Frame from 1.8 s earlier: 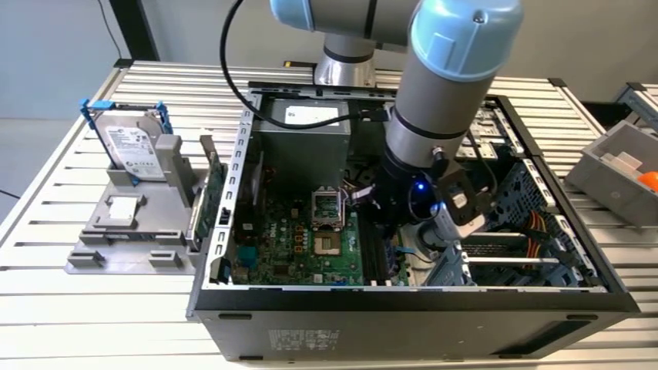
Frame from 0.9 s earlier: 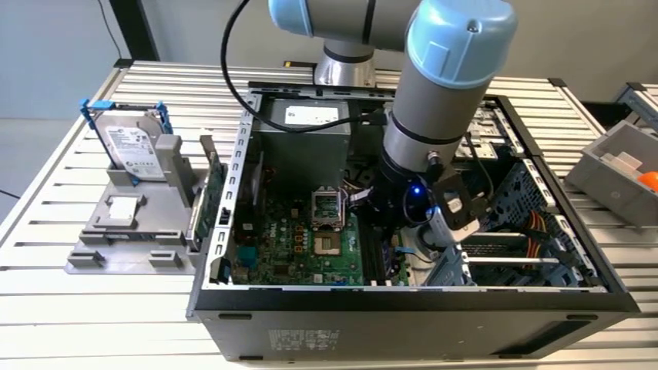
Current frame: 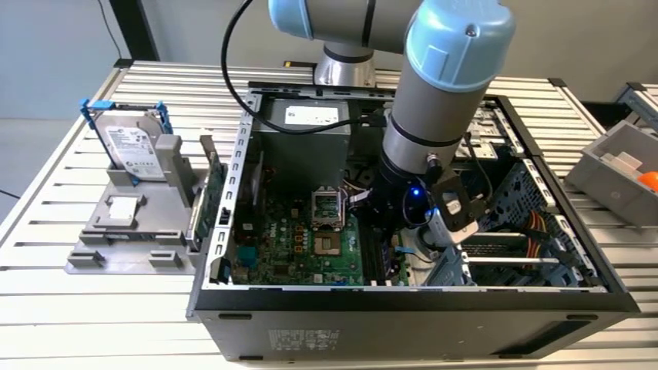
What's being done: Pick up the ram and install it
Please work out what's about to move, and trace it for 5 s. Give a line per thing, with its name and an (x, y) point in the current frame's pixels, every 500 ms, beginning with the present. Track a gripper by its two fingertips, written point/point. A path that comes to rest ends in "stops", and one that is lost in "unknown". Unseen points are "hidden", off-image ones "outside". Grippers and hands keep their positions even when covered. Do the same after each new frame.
gripper: (384, 237)/(384, 237) (384, 237)/(384, 237) (383, 238)/(383, 238) (403, 235)/(365, 235) (414, 231)/(357, 230) (418, 223)/(360, 222) (388, 226)/(388, 226) stops

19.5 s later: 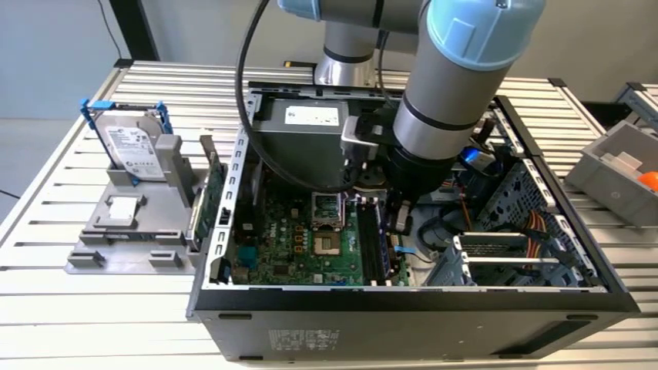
gripper: (387, 226)/(387, 226) (386, 226)/(386, 226) (386, 226)/(386, 226) (385, 227)/(385, 227) (385, 227)/(385, 227) (385, 228)/(385, 228) (384, 232)/(384, 232) (383, 234)/(383, 234) (385, 228)/(385, 228) (388, 219)/(388, 219) (392, 211)/(392, 211)

